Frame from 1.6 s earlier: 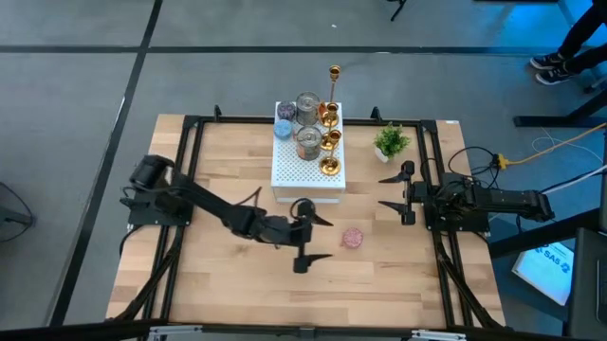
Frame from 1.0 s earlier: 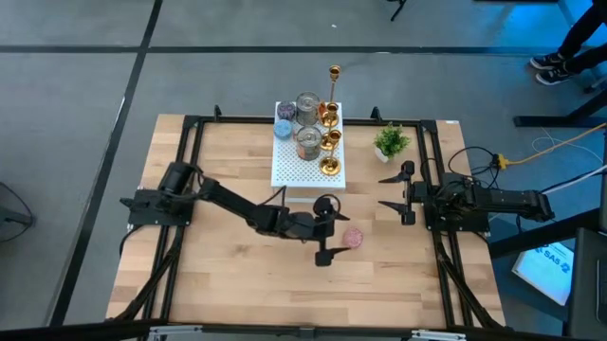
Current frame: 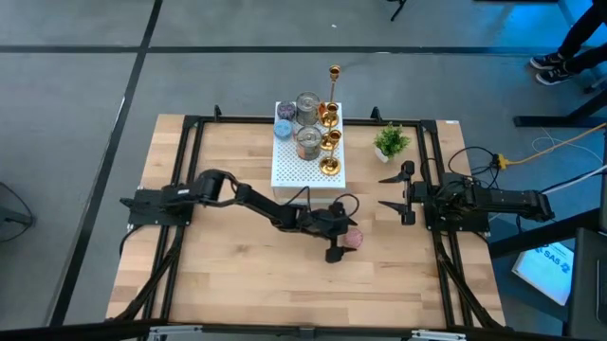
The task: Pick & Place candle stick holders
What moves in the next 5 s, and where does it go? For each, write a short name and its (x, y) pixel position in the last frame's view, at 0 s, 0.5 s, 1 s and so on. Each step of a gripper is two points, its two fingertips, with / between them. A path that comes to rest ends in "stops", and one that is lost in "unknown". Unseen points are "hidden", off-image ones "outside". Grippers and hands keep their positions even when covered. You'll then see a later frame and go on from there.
pink round candle tin: (352, 239) (352, 236) (352, 233) (352, 234) (347, 235) (333, 227) (360, 251) (398, 252) (404, 227) (404, 219) (403, 212)
robot's left gripper: (358, 225)/(358, 249) (351, 221)/(355, 244) (354, 220)/(357, 244) (353, 225)/(353, 243) (349, 229)/(347, 246) (329, 216)/(327, 235) (295, 197)/(296, 204) (290, 181)/(291, 189) (272, 167)/(272, 171) (249, 152)/(250, 155) (239, 139)/(241, 142)

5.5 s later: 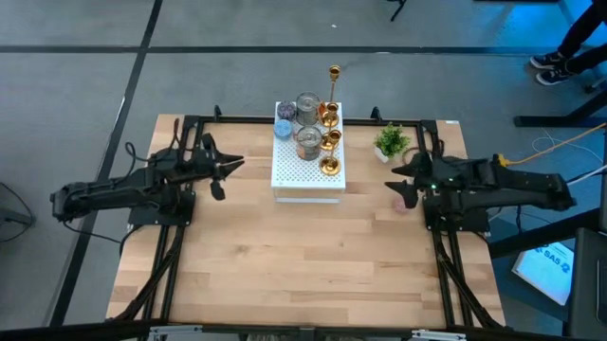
pink round candle tin: (403, 204) hidden hidden hidden (404, 202) (404, 202) (402, 211) hidden hidden (364, 234) (358, 233)
robot's left gripper: (244, 157)/(245, 160) (238, 161)/(238, 164) (238, 161)/(238, 164) (239, 163)/(239, 166) (239, 165)/(239, 168) (239, 167)/(240, 170) (239, 167)/(239, 170) (239, 167)/(239, 170) (239, 169)/(239, 172) (237, 169)/(236, 173) (244, 173)/(242, 186)
robot's right gripper: (385, 183)/(391, 171) (397, 196)/(409, 188) (399, 204)/(411, 193) (398, 207)/(413, 196) (399, 208)/(413, 195) (398, 209)/(412, 197) (394, 214)/(405, 203) (386, 235)/(395, 222) (367, 242)/(374, 229) (357, 243)/(362, 229) (353, 241)/(357, 227)

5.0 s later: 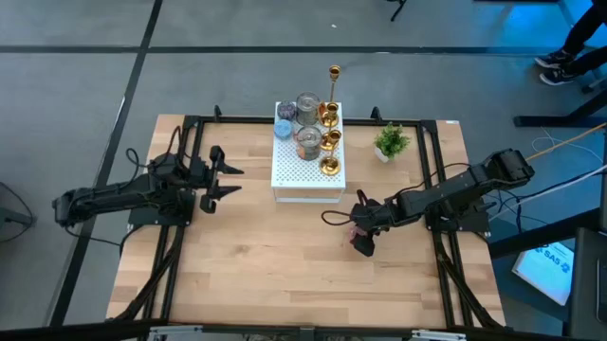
pink round candle tin: (358, 233) (346, 237) (334, 240) (323, 243) (318, 244) (317, 246) (316, 246) (306, 241) (288, 211) (271, 165) (278, 160)
robot's left gripper: (244, 173)/(242, 186) (257, 190)/(254, 203) (268, 213)/(265, 225) (282, 233)/(277, 246) (310, 234)/(303, 251) (319, 238)/(313, 255) (320, 243)/(316, 253) (314, 237)/(311, 247) (278, 204)/(279, 213) (271, 161)/(272, 169) (279, 154)/(279, 162)
robot's right gripper: (353, 241)/(357, 227) (341, 240)/(344, 225) (327, 250)/(329, 234) (318, 250)/(319, 234) (314, 250)/(315, 234) (313, 252)/(314, 236) (311, 254)/(312, 239) (308, 247)/(310, 233) (310, 248)/(311, 233) (313, 256)/(311, 239) (348, 256)/(339, 236)

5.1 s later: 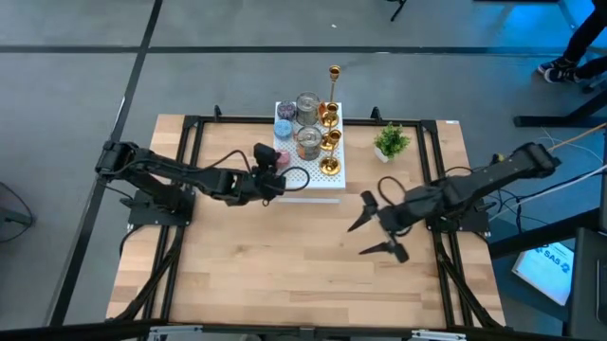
robot's left gripper: (281, 154)/(280, 163) (285, 149)/(285, 159) (288, 149)/(289, 162) (287, 150)/(290, 165) (290, 156)/(294, 172) (281, 143)/(288, 161) (251, 147)/(256, 167) (217, 145)/(222, 165) (211, 136)/(222, 149) (235, 168)/(237, 186) (241, 176)/(242, 194)
robot's right gripper: (357, 253)/(346, 233) (376, 241)/(366, 222) (376, 240)/(366, 220) (376, 240)/(366, 220) (376, 239)/(366, 220) (376, 236)/(367, 217) (382, 227)/(375, 207) (370, 204)/(370, 185) (369, 188)/(374, 171) (369, 201)/(371, 182) (370, 210)/(368, 191)

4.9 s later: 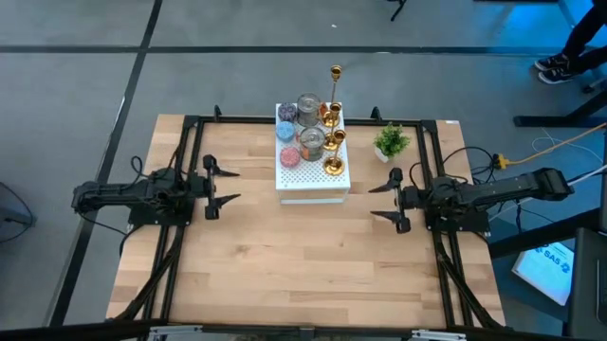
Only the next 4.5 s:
robot's right gripper: (371, 210)/(369, 192) (373, 204)/(373, 186) (383, 203)/(383, 184) (379, 200)/(380, 182) (376, 204)/(376, 186) stops

